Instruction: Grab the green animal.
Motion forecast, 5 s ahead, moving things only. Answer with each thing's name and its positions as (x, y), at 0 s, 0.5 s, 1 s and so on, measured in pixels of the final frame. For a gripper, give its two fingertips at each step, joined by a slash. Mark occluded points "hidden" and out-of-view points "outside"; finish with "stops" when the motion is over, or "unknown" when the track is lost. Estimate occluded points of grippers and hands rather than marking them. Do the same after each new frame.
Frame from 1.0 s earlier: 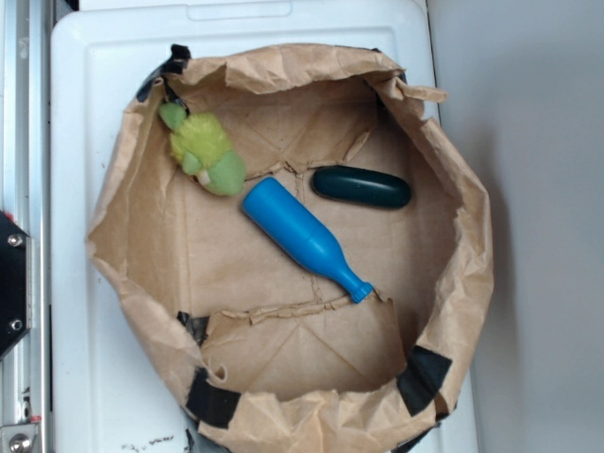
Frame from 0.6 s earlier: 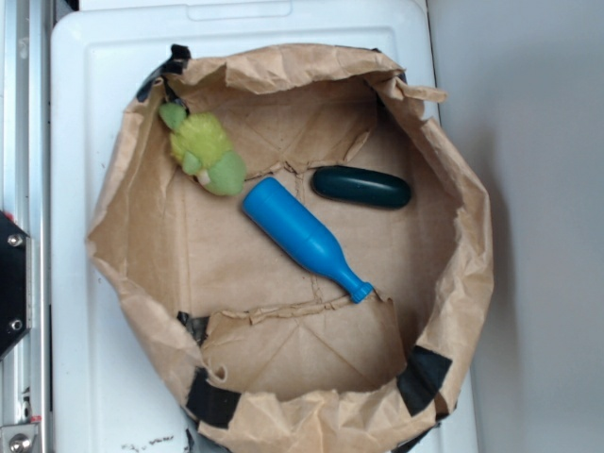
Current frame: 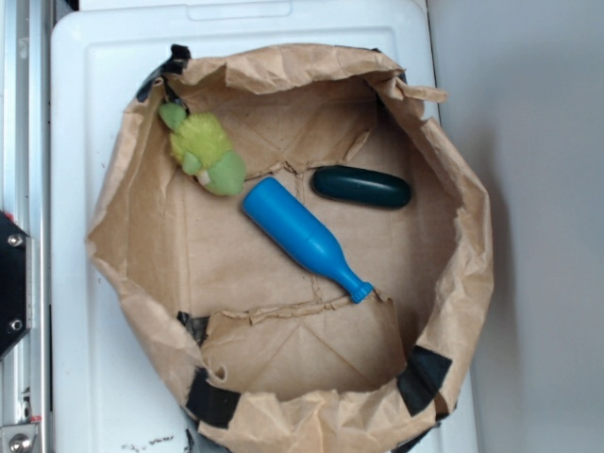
black robot gripper: outside (109, 212)/(184, 236) (231, 151)/(316, 184) (235, 151)/(322, 185) (235, 147)/(319, 179) (228, 139)/(301, 167) (217, 135)/(283, 160) (205, 150)/(265, 164) (196, 175)/(245, 156) (196, 180)/(239, 159) (195, 184)/(236, 160)

